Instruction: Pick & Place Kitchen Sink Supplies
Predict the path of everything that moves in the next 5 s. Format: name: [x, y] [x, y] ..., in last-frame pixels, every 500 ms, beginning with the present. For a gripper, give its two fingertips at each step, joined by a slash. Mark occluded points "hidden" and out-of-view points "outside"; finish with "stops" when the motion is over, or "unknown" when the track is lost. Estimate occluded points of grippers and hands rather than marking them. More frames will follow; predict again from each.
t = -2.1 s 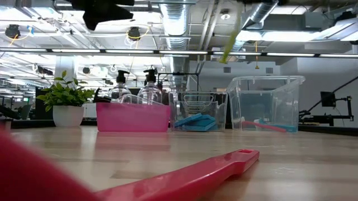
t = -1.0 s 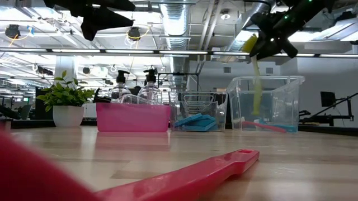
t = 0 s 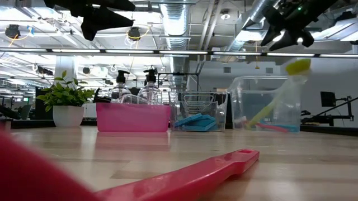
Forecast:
red brush with white bristles: [103, 178] [103, 178] [103, 178] [103, 178] [103, 178] [103, 178] [103, 178] [103, 178] [103, 178] [107, 166] [110, 152]
left gripper: [135, 8]/[133, 23] [135, 8]/[133, 23] [134, 3]/[133, 17] [149, 21]/[151, 38] [177, 31]/[173, 55] [197, 7]/[193, 41] [212, 36]/[200, 63] [240, 60]/[218, 81] [288, 88]/[247, 107] [279, 93]/[239, 107] [253, 93]/[222, 99]
right gripper: [261, 45]/[270, 50] [264, 37]/[270, 42] [250, 20]/[249, 30] [239, 15]/[242, 22] [237, 12]/[242, 18] [243, 2]/[246, 10] [246, 0]/[248, 8] outside outside outside outside

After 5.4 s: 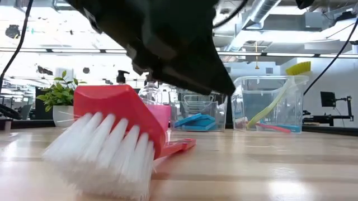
red brush with white bristles: [114, 140] [114, 140] [100, 141] [100, 141] [109, 147] [126, 144] [131, 144] [130, 145] [106, 139] [101, 137] [101, 137]
left gripper: [233, 92]/[209, 93] [204, 112]/[182, 112] [193, 134]/[168, 138] [207, 139]/[181, 145] [220, 143]/[196, 145] [216, 81]/[196, 83] [182, 39]/[166, 36] [125, 84]/[103, 86] [106, 158]/[117, 146] [139, 86]/[143, 70] [111, 120]/[117, 108]

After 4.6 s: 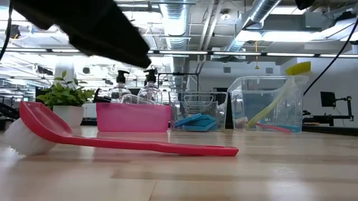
red brush with white bristles: [101, 137] [101, 137] [83, 128] [103, 93] [128, 49] [133, 30] [135, 28] [146, 31] [148, 38] [145, 34] [170, 29]
left gripper: [148, 65]/[147, 49] [102, 133]/[109, 123] [95, 148]/[95, 137] [125, 110]/[120, 101] [155, 60]/[148, 51] [165, 36]/[159, 28] [168, 34]/[161, 26] [175, 34]/[167, 26] [176, 33]/[170, 24] [180, 14]/[176, 20] [162, 5]/[160, 19]
right gripper: outside outside outside outside [223, 0]/[220, 0] [198, 0]/[197, 4] [187, 0]/[186, 17] [176, 0]/[174, 4] [169, 0]/[168, 1] outside outside

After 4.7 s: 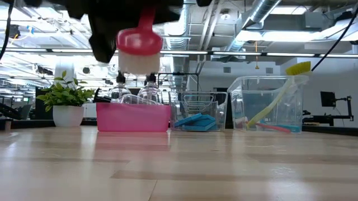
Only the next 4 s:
red brush with white bristles: [143, 29] [188, 30] [233, 30] [260, 62] [260, 112] [261, 121] [260, 124] stops
left gripper: [183, 2]/[179, 18] [148, 7]/[147, 20] [113, 11]/[114, 23] [92, 14]/[95, 24] [86, 13]/[89, 23] [69, 7]/[74, 14] [63, 0]/[69, 2] [79, 2]/[84, 3] [89, 9]/[94, 16]
right gripper: outside outside outside outside [253, 20]/[264, 25] [264, 1]/[269, 12] [285, 10]/[278, 22] [307, 32]/[287, 49] [319, 50]/[296, 66]

